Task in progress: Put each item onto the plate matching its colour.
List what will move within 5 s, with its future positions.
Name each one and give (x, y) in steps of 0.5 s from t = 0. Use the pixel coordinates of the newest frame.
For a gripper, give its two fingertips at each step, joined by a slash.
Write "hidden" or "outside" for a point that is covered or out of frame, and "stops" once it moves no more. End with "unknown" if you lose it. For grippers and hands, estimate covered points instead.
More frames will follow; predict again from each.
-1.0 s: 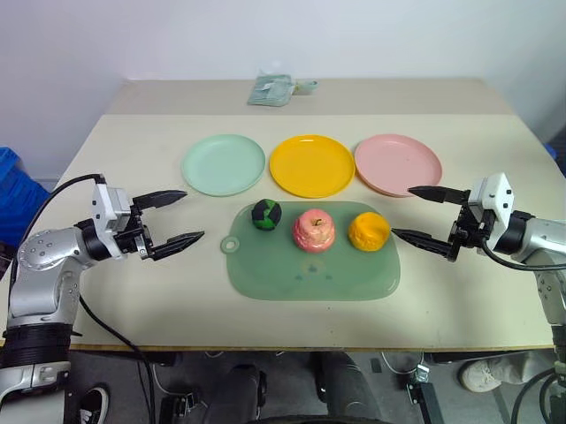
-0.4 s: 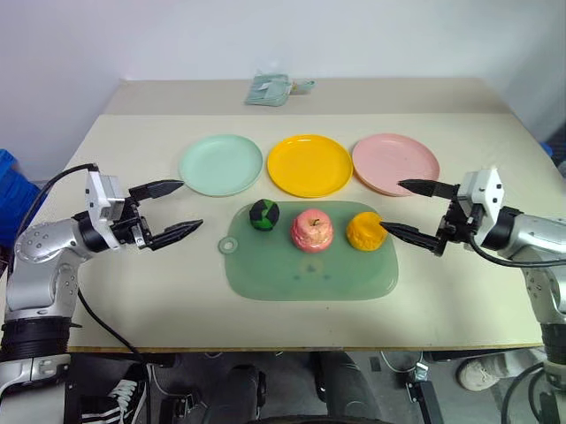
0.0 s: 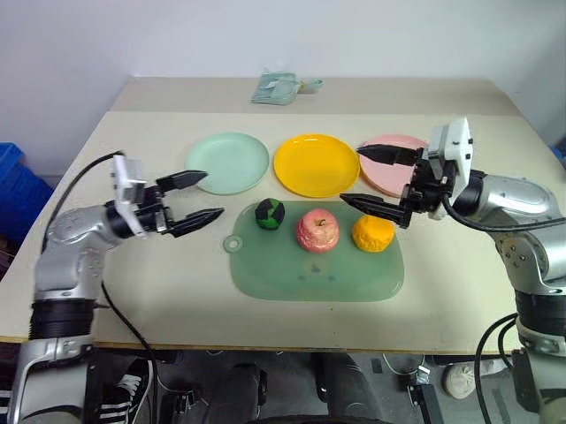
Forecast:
green and black ball: (270, 214) (272, 214) (272, 214) (272, 214) (272, 214) (272, 212) (270, 200) (219, 148) (210, 163) (201, 167) (207, 166)
left gripper: (208, 173)/(225, 209) (254, 186)/(268, 220) (270, 193)/(283, 224) (275, 195)/(288, 226) (276, 199)/(287, 224) (276, 196)/(287, 223) (271, 185)/(287, 208) (217, 140)/(238, 145) (202, 136)/(235, 141) (232, 167)/(241, 201) (223, 210)/(224, 252)
right gripper: (356, 150)/(340, 195) (332, 178)/(319, 227) (336, 184)/(321, 227) (336, 180)/(320, 223) (337, 180)/(320, 223) (336, 178)/(319, 223) (336, 178)/(319, 223) (354, 134)/(322, 165) (350, 154)/(323, 188) (371, 186)/(351, 221) (323, 200)/(308, 236)

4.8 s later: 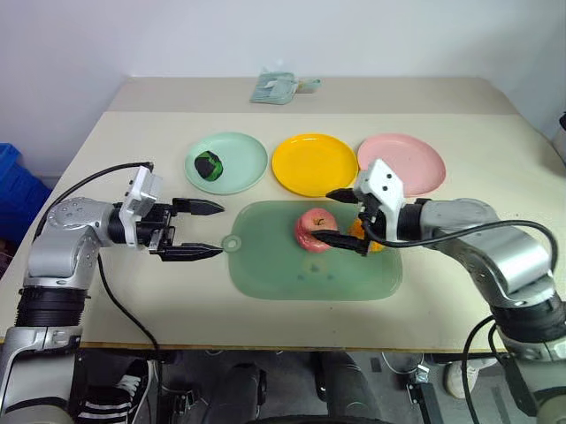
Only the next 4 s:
pink apple: (316, 230) (313, 230) (336, 104) (375, 129) (413, 154) (425, 163) stops
yellow round pastry: (371, 231) (369, 231) (372, 232) (369, 231) (366, 230) (366, 230) (347, 182) (331, 150) (325, 150)
left gripper: (225, 209)/(224, 250) (221, 212)/(224, 254) (219, 175)/(233, 211) (226, 173)/(238, 210) (233, 171)/(243, 209) (236, 202)/(240, 243) (227, 182)/(241, 215) (227, 174)/(247, 204) (237, 198)/(251, 231)
right gripper: (325, 195)/(310, 233) (318, 208)/(304, 241) (352, 91)/(325, 109) (363, 123)/(339, 147) (375, 155)/(354, 185) (368, 209)/(353, 240) (353, 172)/(333, 192) (364, 137)/(339, 158) (396, 155)/(371, 186)

